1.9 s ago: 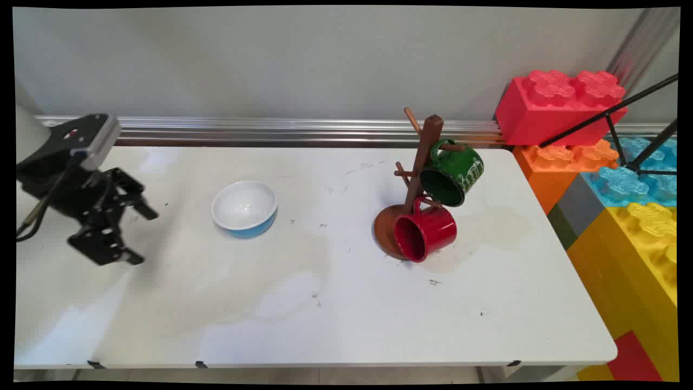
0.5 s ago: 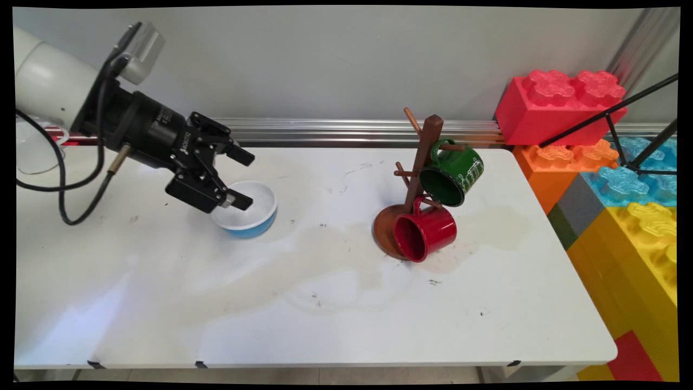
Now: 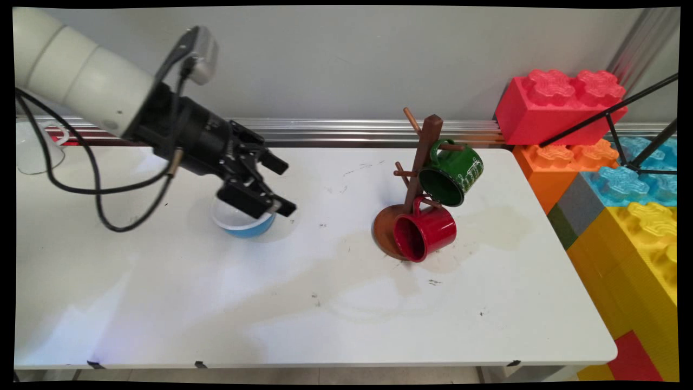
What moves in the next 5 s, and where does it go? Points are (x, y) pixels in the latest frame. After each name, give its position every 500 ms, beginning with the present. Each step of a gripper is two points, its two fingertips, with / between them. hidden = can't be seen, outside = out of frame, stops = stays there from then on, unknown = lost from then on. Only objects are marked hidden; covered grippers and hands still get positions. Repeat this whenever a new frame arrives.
robot gripper: (293, 210)/(286, 169) (346, 219)/(333, 191) (394, 229)/(377, 211) (416, 240)/(396, 220) (436, 243)/(414, 221) (450, 239)/(426, 219) (462, 236)/(437, 216) (473, 232)/(446, 213) (481, 226)/(453, 208) (488, 220)/(459, 203) (495, 212)/(465, 195)

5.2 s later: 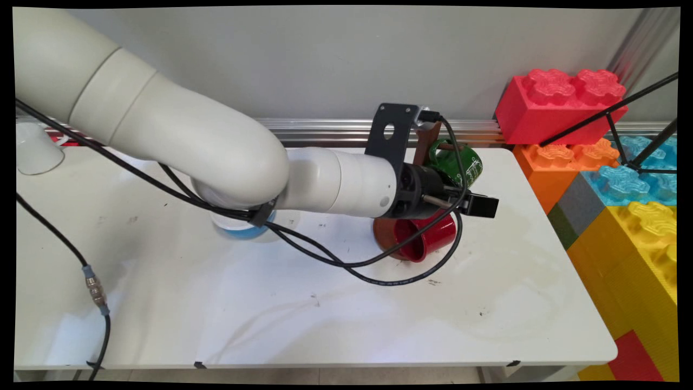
green mug: (450, 174) (450, 174) (450, 174) (450, 172) (449, 173) (455, 172) (462, 173) (478, 182) (493, 198) (481, 214) (450, 226)
robot gripper: (497, 208)/(467, 192) (498, 202)/(468, 187) (475, 192)/(466, 187) (464, 191)/(460, 187) (460, 192)/(455, 188) (464, 191)/(459, 188) (471, 192)/(467, 188) (488, 197)/(483, 194) (506, 207)/(500, 204) (491, 221)/(486, 217) (455, 236)/(451, 231)

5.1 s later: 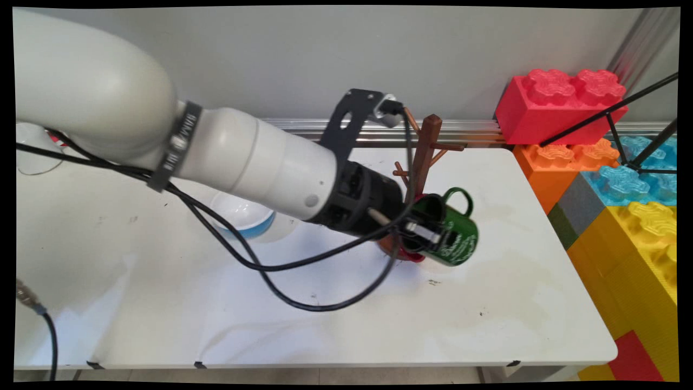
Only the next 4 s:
green mug: (442, 230) (401, 231) (370, 231) (342, 220) (319, 205) (313, 201) (315, 207) (318, 210) (318, 213)
robot gripper: (445, 239)/(442, 235) (401, 243)/(400, 239) (365, 244)/(365, 239) (333, 233)/(334, 229) (308, 218)/(310, 214) (302, 215)/(305, 210) (307, 219)/(308, 215) (310, 226)/(312, 215) (311, 235)/(314, 211)

